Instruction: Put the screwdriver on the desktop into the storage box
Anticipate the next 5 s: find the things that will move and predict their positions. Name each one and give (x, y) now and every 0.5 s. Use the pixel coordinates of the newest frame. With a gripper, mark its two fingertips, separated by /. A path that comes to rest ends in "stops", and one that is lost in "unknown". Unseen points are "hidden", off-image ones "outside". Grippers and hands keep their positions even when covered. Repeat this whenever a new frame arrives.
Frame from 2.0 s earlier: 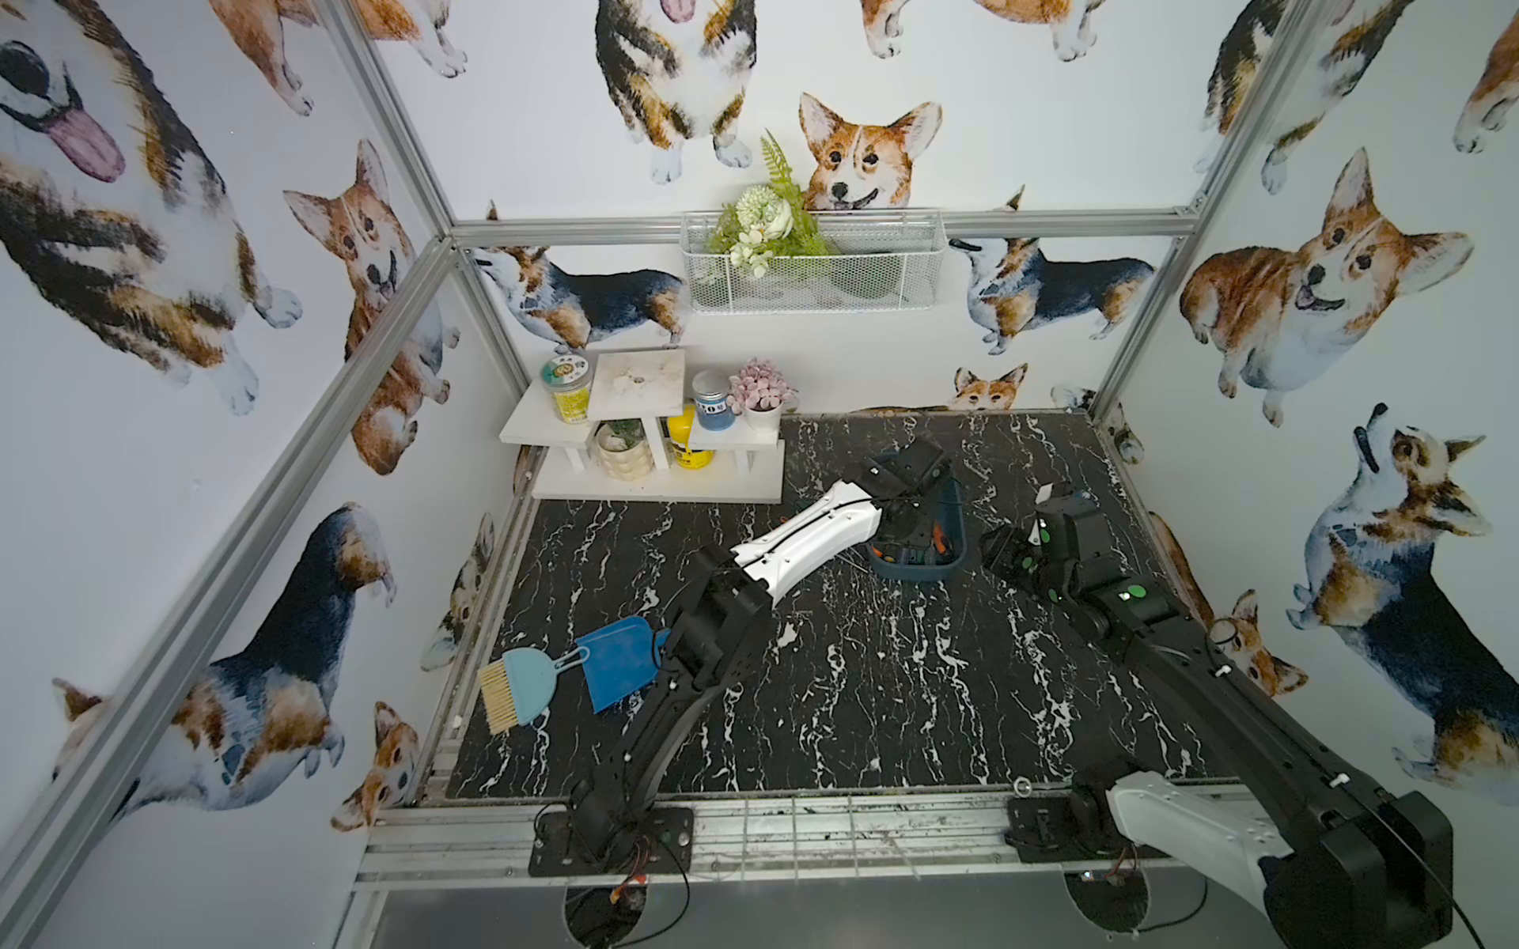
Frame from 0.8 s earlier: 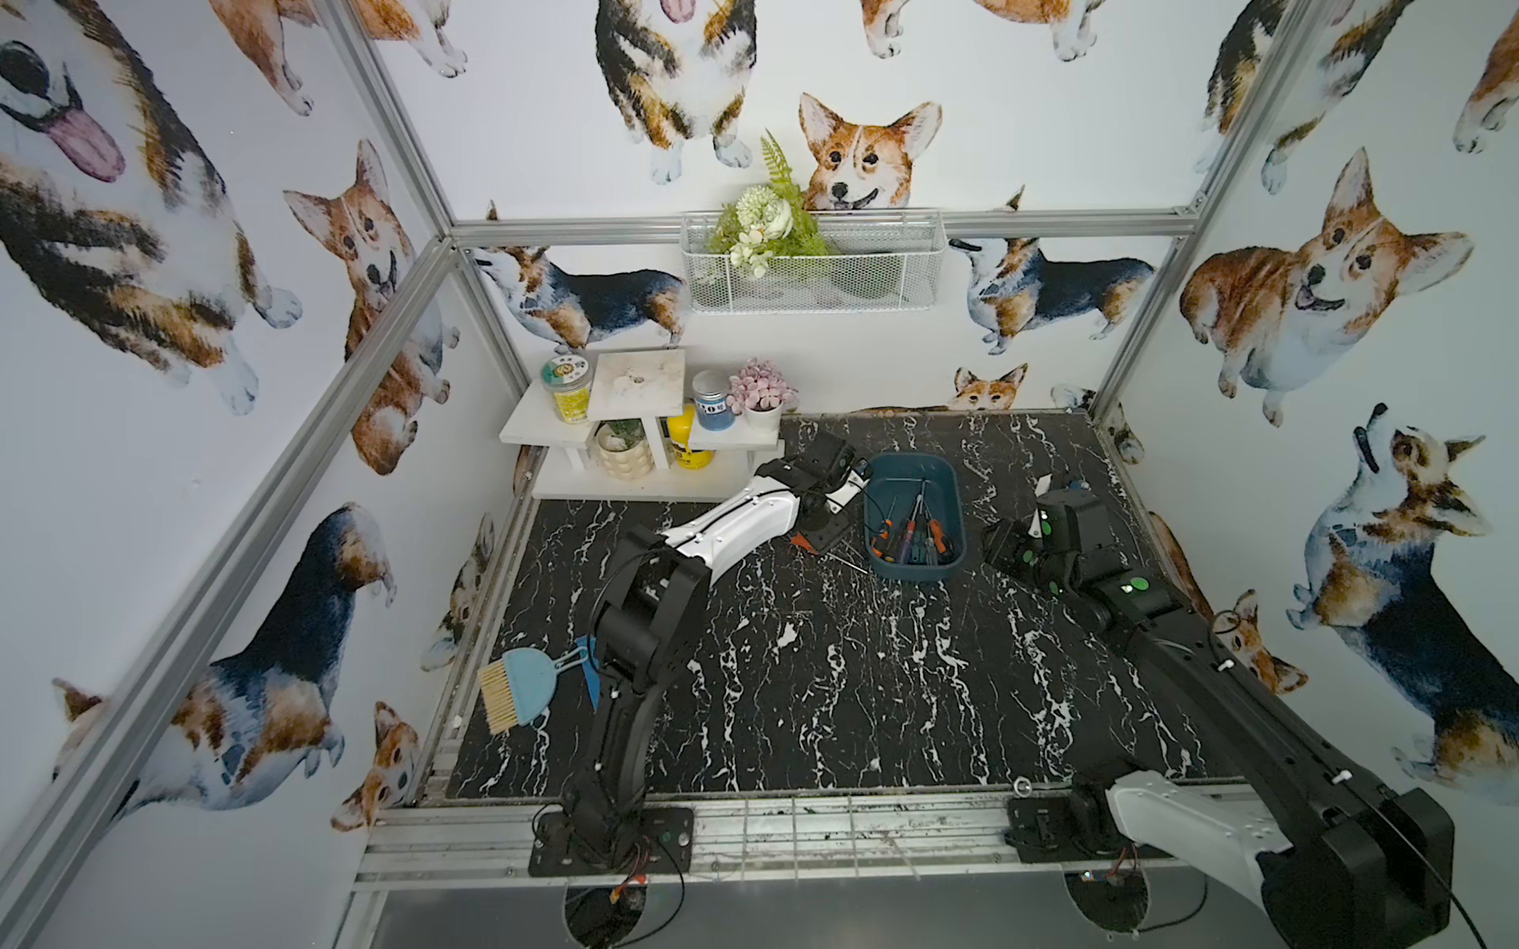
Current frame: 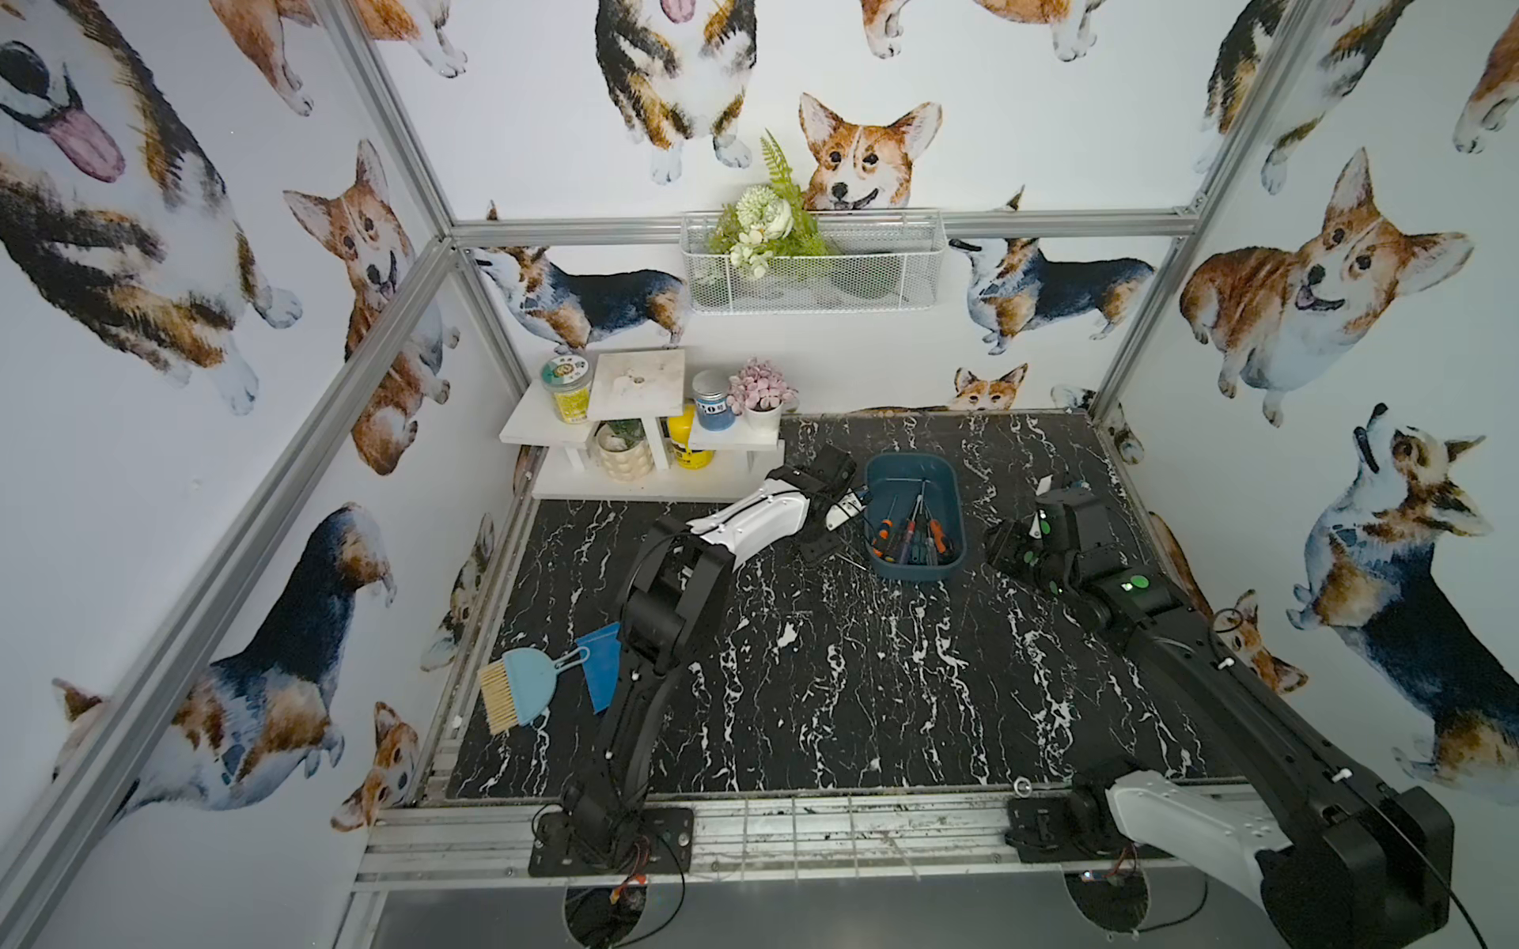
orange-handled screwdriver: (826, 553) (824, 543) (824, 541) (817, 552) (807, 564) (801, 575) (847, 561) (903, 525) (904, 511) stops
left gripper: (809, 553)/(819, 541) (809, 546)/(816, 534) (809, 543)/(816, 531) (808, 558)/(810, 546) (804, 571)/(800, 561) (803, 580)/(796, 571) (849, 568)/(840, 563) (907, 529)/(896, 527) (914, 522)/(893, 515) (862, 502)/(848, 489) (745, 555)/(729, 535)
right gripper: (987, 558)/(994, 531) (983, 555)/(990, 529) (980, 553)/(987, 527) (982, 554)/(989, 528) (984, 555)/(991, 529) (987, 555)/(994, 529) (981, 551)/(988, 525) (985, 555)/(992, 529) (985, 557)/(992, 531) (930, 546)/(935, 519) (841, 535)/(842, 508)

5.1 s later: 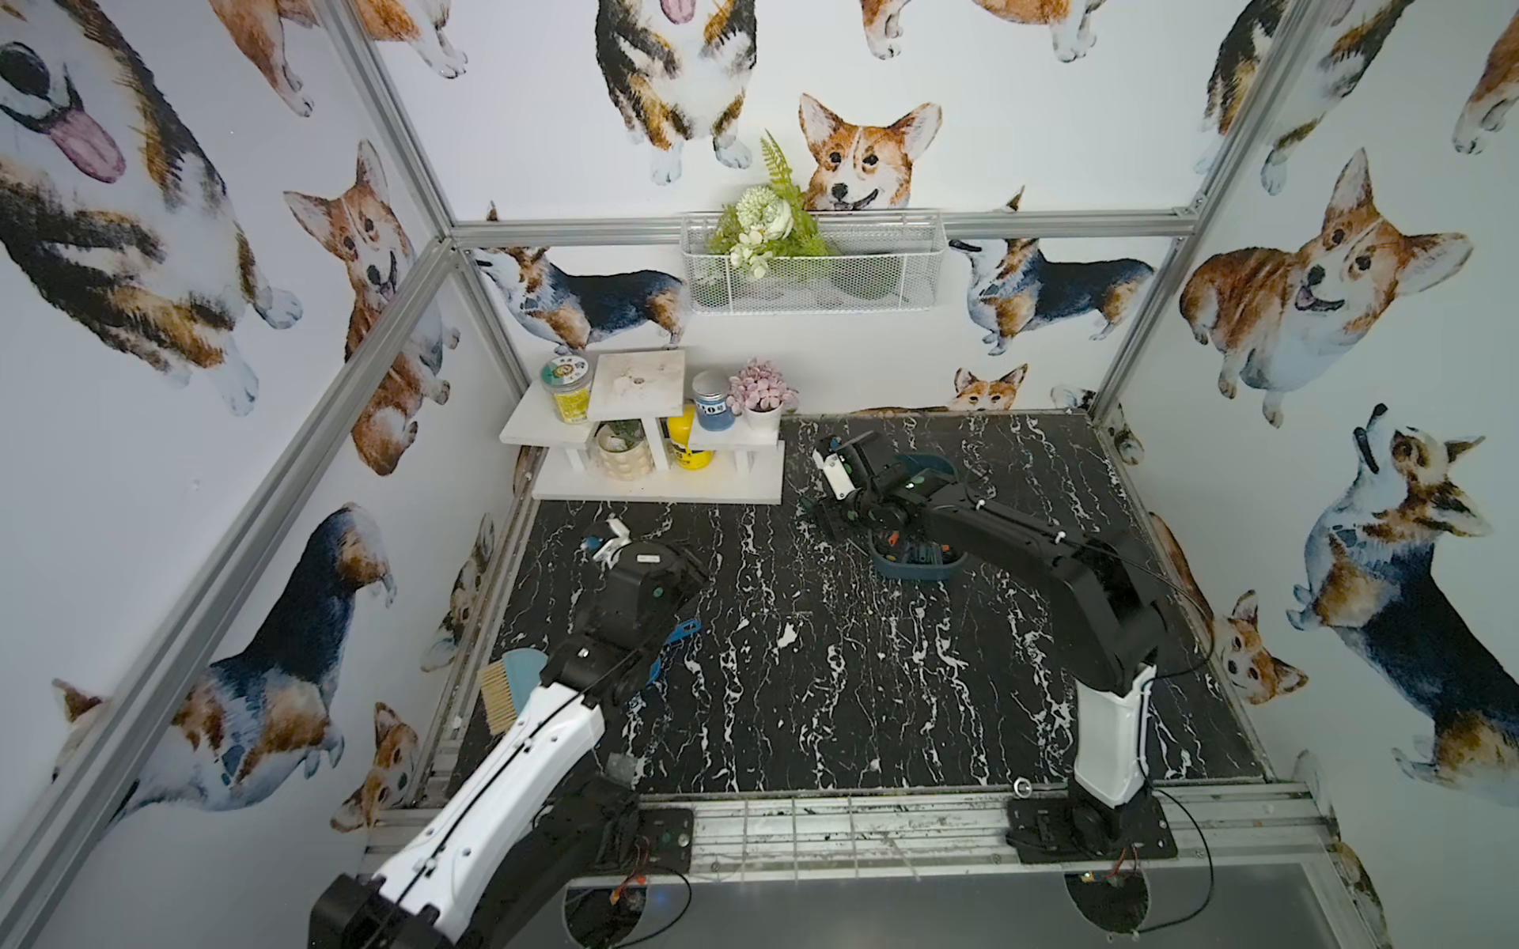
green-handled screwdriver: (819, 482) (819, 482) (818, 499) (815, 562) (808, 618) (802, 622) (802, 622) (806, 619) (812, 612) (862, 503) (913, 505)
left gripper: (707, 577)/(691, 555) (660, 617)/(641, 598) (665, 608)/(646, 591) (674, 590)/(656, 571) (683, 585)/(665, 564) (717, 577)/(706, 551) (764, 614)/(770, 588) (779, 620)/(787, 602) (786, 617)/(790, 605) (847, 524)/(838, 515) (916, 518)/(905, 515)
right gripper: (814, 531)/(814, 505) (807, 501)/(821, 482) (809, 506)/(816, 494) (795, 561)/(802, 549) (789, 614)/(797, 601) (820, 610)/(831, 590) (910, 590)/(918, 565) (932, 589)/(940, 563) (936, 588)/(946, 562) (957, 584)/(966, 560) (974, 581)/(984, 555)

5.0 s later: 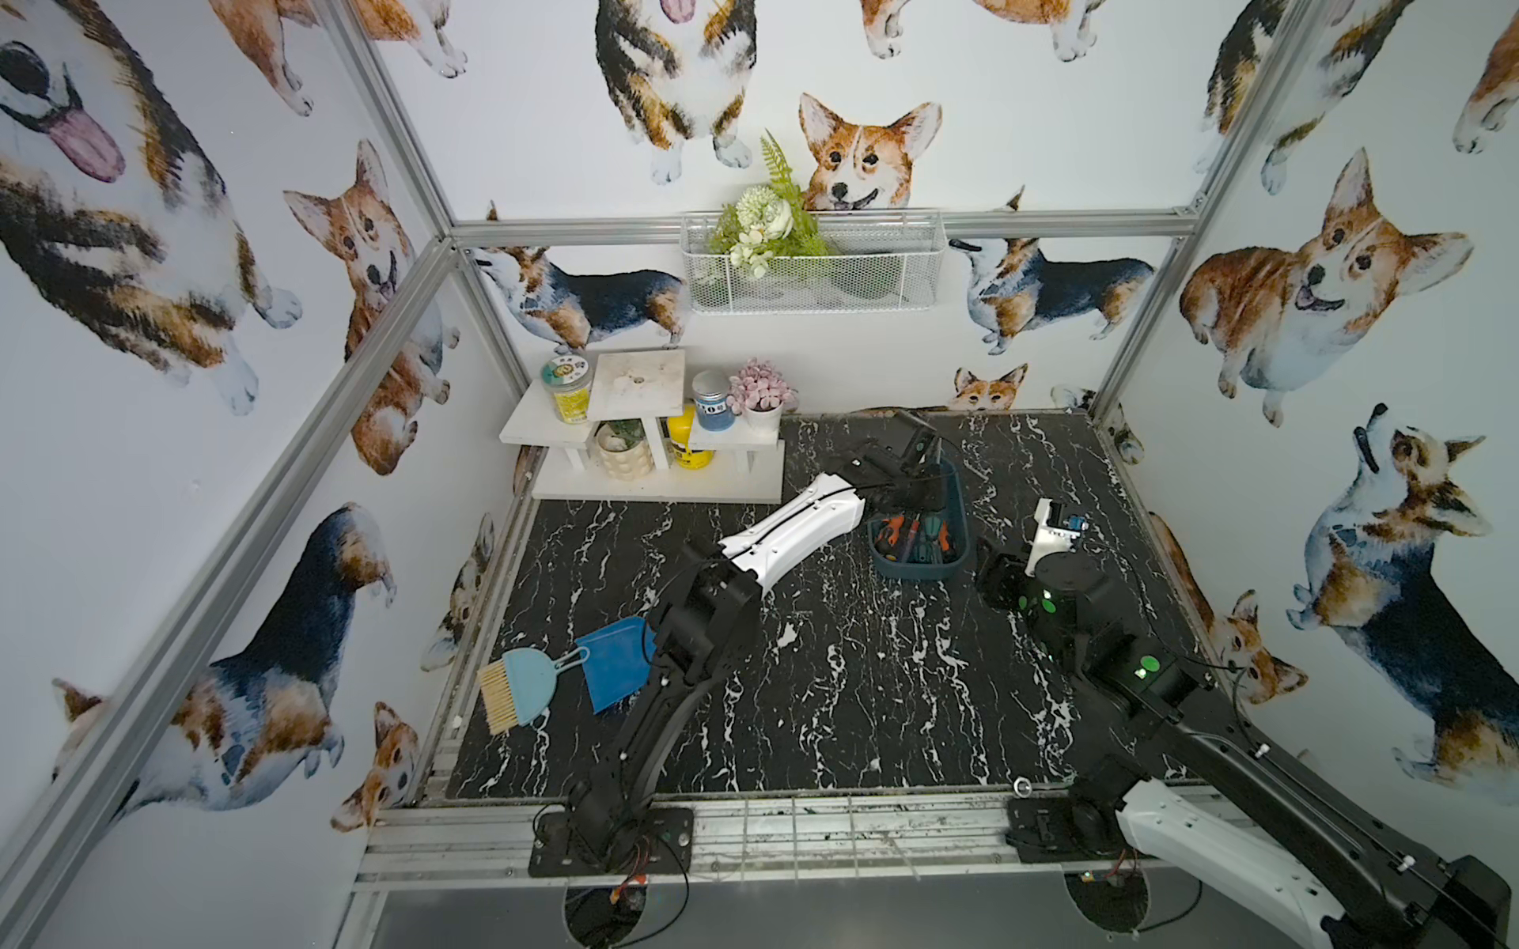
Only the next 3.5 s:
left gripper: (921, 517)/(909, 515) (926, 534)/(914, 531) (945, 493)/(921, 489) (842, 496)/(822, 480) (674, 572)/(639, 570) (644, 600)/(606, 602) (664, 588)/(630, 589) (683, 578)/(650, 578)
right gripper: (976, 581)/(985, 555) (978, 586)/(987, 560) (971, 581)/(980, 555) (1038, 552)/(1053, 526) (1045, 567)/(1069, 547) (1009, 602)/(1035, 585) (1002, 589)/(1032, 576) (1002, 586)/(1032, 574)

